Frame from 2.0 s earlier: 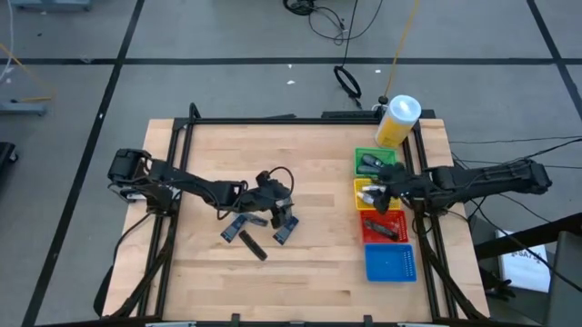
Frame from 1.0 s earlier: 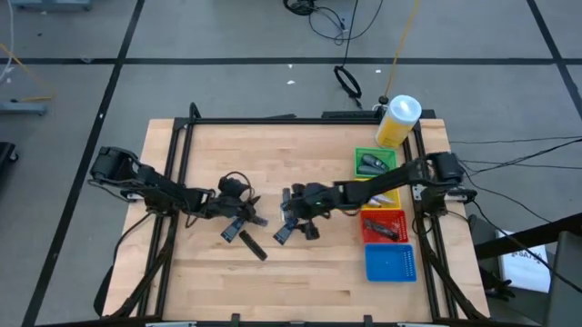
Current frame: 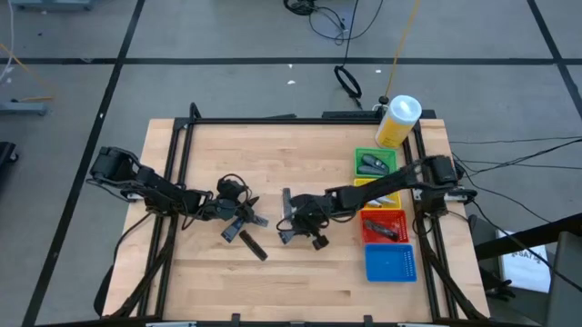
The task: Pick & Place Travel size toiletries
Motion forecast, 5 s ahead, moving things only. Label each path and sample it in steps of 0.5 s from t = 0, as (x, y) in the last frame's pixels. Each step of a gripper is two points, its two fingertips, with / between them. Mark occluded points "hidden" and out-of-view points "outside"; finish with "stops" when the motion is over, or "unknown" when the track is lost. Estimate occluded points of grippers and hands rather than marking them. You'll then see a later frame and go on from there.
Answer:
dark blue toiletry tube: (291, 231) (376, 263) (383, 257) stops
comb in clear wrapper: (286, 204) (286, 204) (286, 204) (286, 204) (286, 204) (288, 211) (293, 226) (286, 233) (278, 240) (283, 232) (288, 224)
robot's left gripper: (251, 188)/(260, 197) (250, 194)/(259, 204) (250, 194)/(259, 205) (250, 194)/(259, 204) (251, 196)/(260, 207) (280, 189)/(282, 195) (297, 206)/(297, 207) (286, 225)/(286, 225) (284, 218)/(284, 219) (273, 254)/(273, 254) (305, 230)/(305, 231)
robot's right gripper: (293, 234)/(291, 231) (368, 259)/(368, 256) (387, 263)/(389, 254) (327, 242)/(328, 231) (290, 216)/(291, 208) (290, 224)/(290, 224) (299, 238)/(299, 238) (304, 235)/(304, 235) (294, 238)/(292, 233) (294, 252)/(293, 247) (306, 261)/(305, 256)

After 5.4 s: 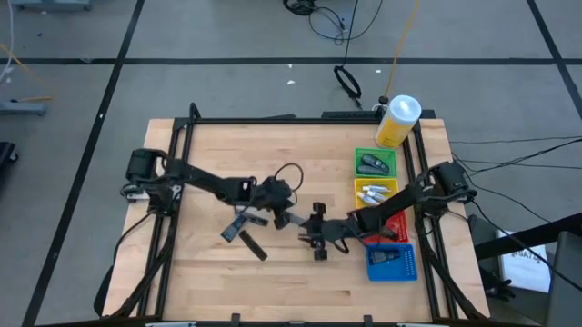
comb in clear wrapper: (292, 218) (294, 222) (295, 225) (294, 226) (293, 228) (290, 231) (293, 233) (338, 226) (372, 222) (380, 226) (381, 228)
robot's left gripper: (293, 204)/(293, 204) (291, 219)/(291, 219) (289, 224)/(289, 224) (289, 223)/(289, 223) (290, 223)/(290, 223) (297, 222)/(297, 222) (295, 221)/(295, 222) (279, 196)/(279, 197) (290, 202)/(290, 203) (289, 205)/(290, 205) (253, 204)/(254, 205)
robot's right gripper: (298, 238)/(298, 227) (299, 228)/(300, 217) (300, 222)/(300, 211) (299, 221)/(298, 211) (297, 220)/(297, 210) (296, 226)/(296, 216) (297, 230)/(297, 229) (336, 227)/(336, 226) (397, 227)/(398, 226) (389, 225)/(393, 217) (341, 221)/(339, 207)

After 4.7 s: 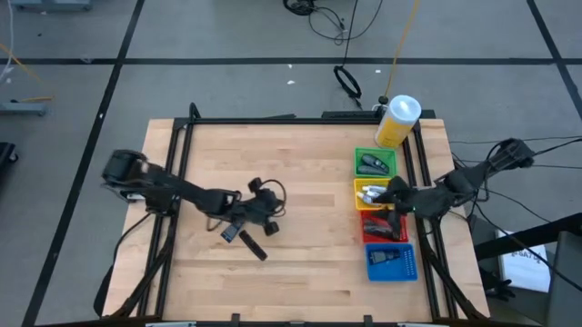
dark blue toiletry tube: (234, 228) (234, 228) (234, 228) (256, 222) (278, 216) (296, 213) hidden hidden hidden hidden (384, 270)
robot's left gripper: (284, 201)/(284, 202) (227, 210)/(228, 211) (231, 220)/(239, 230) (244, 216)/(248, 222) (286, 209)/(286, 216) (313, 205)/(313, 213) (304, 196)/(306, 211) (270, 189)/(277, 201) (265, 190)/(271, 199) (265, 194)/(271, 202) (266, 196)/(272, 205)
robot's right gripper: (370, 213)/(372, 202) (324, 223)/(324, 210) (315, 228)/(315, 215) (315, 227)/(315, 214) (308, 226)/(309, 211) (294, 217)/(297, 202) (304, 207)/(305, 206) (360, 164)/(361, 163) (368, 210)/(369, 209) (392, 263)/(393, 260) (378, 269)/(379, 263)

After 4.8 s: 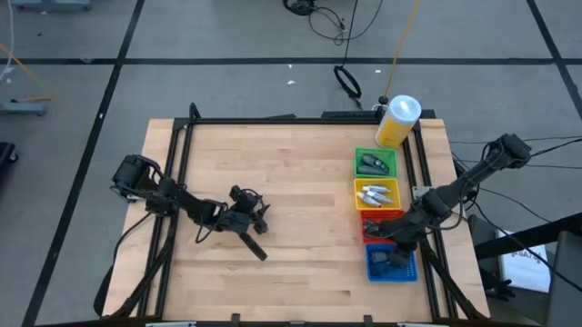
comb in clear wrapper: (255, 220) (258, 219) (264, 218) (269, 217) (274, 216) (276, 219) (278, 218) (285, 215) (293, 220) hidden hidden
robot's left gripper: (265, 196)/(271, 204) (256, 193)/(262, 202) (248, 217)/(250, 223) (290, 223)/(290, 223) (264, 201)/(264, 202) (262, 218)/(262, 218) (271, 212)/(271, 212) (283, 216)/(283, 216) (284, 217)/(284, 218) (283, 207)/(283, 208) (283, 208)/(283, 209)
robot's right gripper: (394, 268)/(396, 261) (337, 239)/(335, 230) (287, 225)/(287, 213) (297, 228)/(297, 216) (280, 233)/(279, 221) (284, 218)/(286, 207) (287, 221)/(284, 211) (289, 214)/(285, 204) (293, 217)/(292, 212) (330, 226)/(330, 225) (391, 228)/(391, 226)

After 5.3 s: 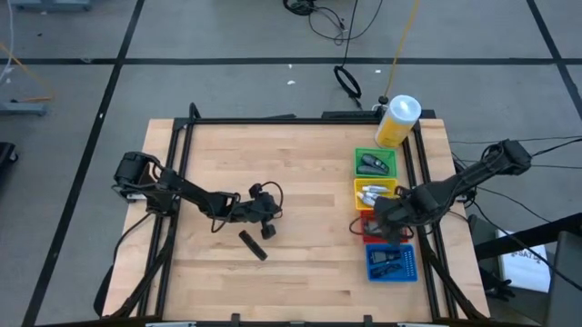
black comb: (253, 245) (253, 245) (253, 245) (263, 240) (272, 234) (275, 229) (277, 229) (277, 230) (274, 233) stops
robot's left gripper: (282, 208)/(283, 209) (253, 217)/(253, 218) (221, 238)/(221, 239) (254, 250)/(254, 251) (292, 241)/(292, 243) (266, 217)/(266, 217) (272, 227)/(272, 227) (272, 228)/(272, 228) (274, 228)/(274, 229) (277, 229)/(277, 229) (268, 232)/(268, 232)
robot's right gripper: (386, 224)/(389, 216) (316, 221)/(316, 208) (284, 235)/(283, 224) (283, 240)/(282, 230) (296, 239)/(295, 228) (277, 240)/(276, 226) (278, 230)/(276, 218) (280, 227)/(279, 215) (280, 226)/(278, 215) (282, 232)/(280, 224) (287, 250)/(283, 240)

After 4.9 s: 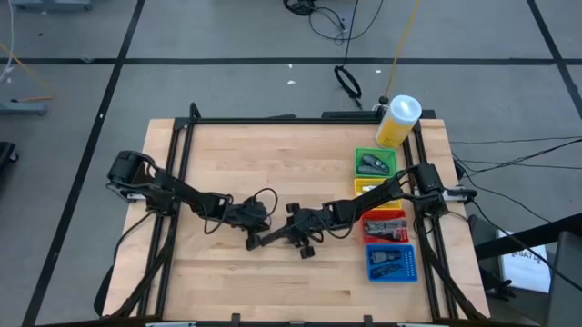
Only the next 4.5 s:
robot's left gripper: (268, 229)/(268, 229) (269, 251)/(269, 251) (276, 224)/(276, 224) (271, 228)/(271, 228) (268, 236)/(268, 236) (275, 241)/(275, 241) stops
robot's right gripper: (282, 242)/(279, 232) (281, 220)/(281, 211) (285, 251)/(283, 243) (283, 241)/(283, 233) stops

